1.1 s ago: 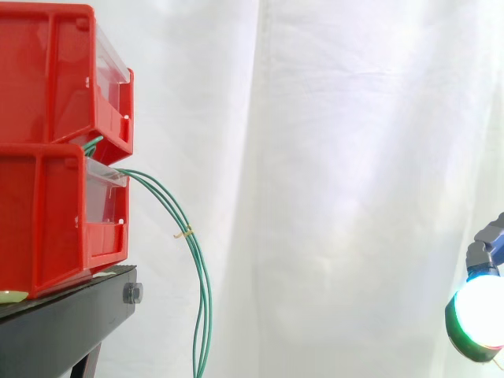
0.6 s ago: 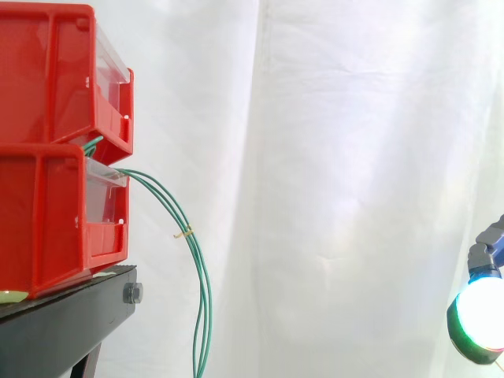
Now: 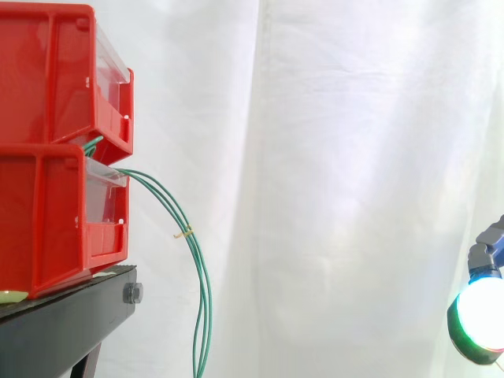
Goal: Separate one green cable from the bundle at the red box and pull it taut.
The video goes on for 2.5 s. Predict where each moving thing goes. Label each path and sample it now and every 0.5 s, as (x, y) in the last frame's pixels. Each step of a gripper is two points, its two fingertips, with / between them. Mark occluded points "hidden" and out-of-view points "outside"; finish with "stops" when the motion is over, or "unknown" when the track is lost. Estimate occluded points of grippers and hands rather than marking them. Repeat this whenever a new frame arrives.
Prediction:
gripper with glowing tactile fingertips: (485, 325)/(472, 339) (491, 332)/(477, 347) (491, 334)/(478, 348) (502, 350)/(491, 364) outside outside

